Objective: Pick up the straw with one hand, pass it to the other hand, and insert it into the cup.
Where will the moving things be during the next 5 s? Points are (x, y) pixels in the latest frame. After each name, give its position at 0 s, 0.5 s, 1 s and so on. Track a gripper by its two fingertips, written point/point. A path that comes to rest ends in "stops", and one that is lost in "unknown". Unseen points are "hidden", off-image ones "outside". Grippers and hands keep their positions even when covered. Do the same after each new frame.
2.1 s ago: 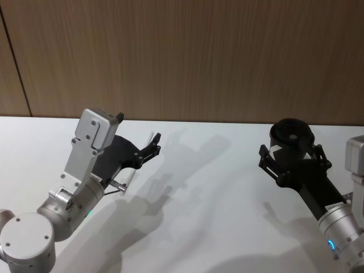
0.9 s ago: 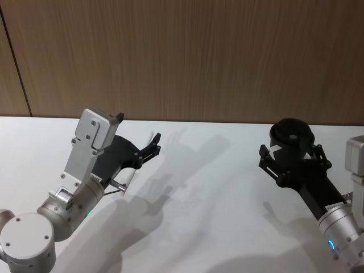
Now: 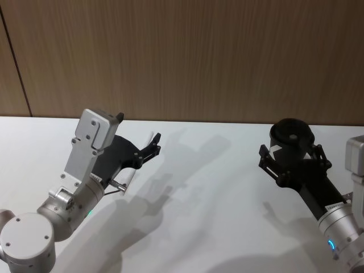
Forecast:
robot's left gripper: (122, 114)/(158, 135) (122, 114)/(158, 135) (122, 114)/(158, 135) (122, 115)/(157, 136) (115, 126)/(152, 143) (100, 136)/(137, 152) (90, 147)/(128, 159) (88, 151)/(125, 158) (94, 155)/(130, 162) (100, 157)/(135, 165) (104, 163)/(137, 172)

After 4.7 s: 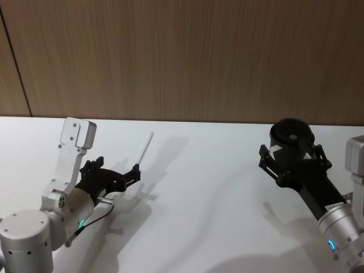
robot's left gripper: (102, 159)/(136, 167) (106, 166)/(139, 175) (106, 168)/(139, 177) (105, 171)/(138, 178) (104, 173)/(137, 180) (102, 174)/(136, 181) (101, 173)/(135, 180) (102, 174)/(136, 181) (103, 176)/(137, 184) (105, 177)/(134, 183) (107, 177)/(132, 183)

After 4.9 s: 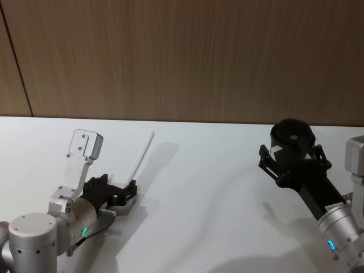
white straw: (138, 163) (138, 163) (138, 163) (138, 163) (138, 163) (137, 163) (134, 163) (133, 162) (135, 160) (150, 148) (168, 135)
robot's left gripper: (107, 177)/(133, 183) (109, 178)/(131, 183) (110, 178)/(130, 183) (112, 179)/(128, 183) (113, 179)/(126, 182) (115, 180)/(125, 182) (117, 181)/(121, 182) (118, 182)/(119, 182) (119, 181)/(120, 181) (129, 169)/(130, 170) (144, 158)/(145, 159)

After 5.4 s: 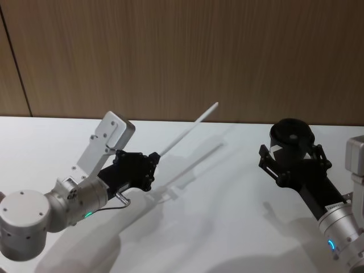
white straw: (185, 133) (201, 131) (207, 129) (213, 127) stops
robot's left gripper: (156, 155)/(157, 156) (169, 152)/(170, 153) (176, 149)/(177, 150) (178, 148)/(179, 149) stops
robot's right gripper: (263, 148)/(302, 139) (263, 148)/(302, 139) (263, 148)/(302, 139) (263, 148)/(302, 139) (254, 142)/(292, 133) (239, 124)/(275, 119) (234, 116)/(267, 119) (221, 123)/(252, 131) (208, 128)/(238, 136) (206, 125)/(235, 135) (211, 121)/(237, 136)

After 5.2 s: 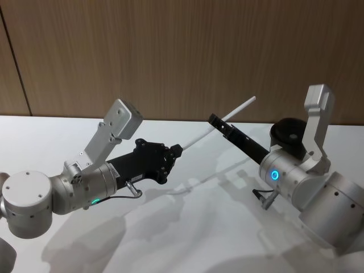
white straw: (214, 126) (214, 126) (214, 126) (215, 127) (216, 127) (217, 127) (217, 127) (217, 127) (223, 116) (253, 90) (285, 63)
robot's left gripper: (179, 148)/(180, 149) (179, 148)/(180, 149) (179, 148)/(180, 149) (179, 148)/(180, 149) (179, 148)/(180, 149) (179, 148)/(180, 149) (179, 148)/(180, 149) (178, 146)/(183, 151) (175, 139)/(190, 156) (170, 134)/(194, 162) (170, 134)/(194, 162)
robot's right gripper: (212, 119)/(237, 135) (211, 113)/(235, 131) (212, 112)/(231, 126) (218, 115)/(225, 121) (222, 118)/(223, 119) (222, 119)/(223, 119) (222, 119)/(223, 119) (223, 117)/(224, 118) (229, 105)/(229, 106) (257, 79)/(258, 80) (295, 50)/(295, 50)

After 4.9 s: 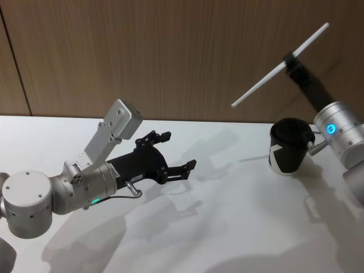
white straw: (280, 66) (302, 51) (302, 53) (305, 56) (310, 59) (315, 61) (318, 60) (319, 60) (321, 61) (322, 64) (320, 70)
robot's right gripper: (288, 55)/(289, 56) (309, 39)/(310, 39) (309, 37)/(310, 37) (308, 46)/(309, 46) (314, 50)/(315, 50) (319, 50)/(320, 50) (322, 48)/(323, 48) (322, 48)/(323, 48) (324, 50)/(325, 50) (325, 51)/(326, 51) (316, 65)/(317, 65)

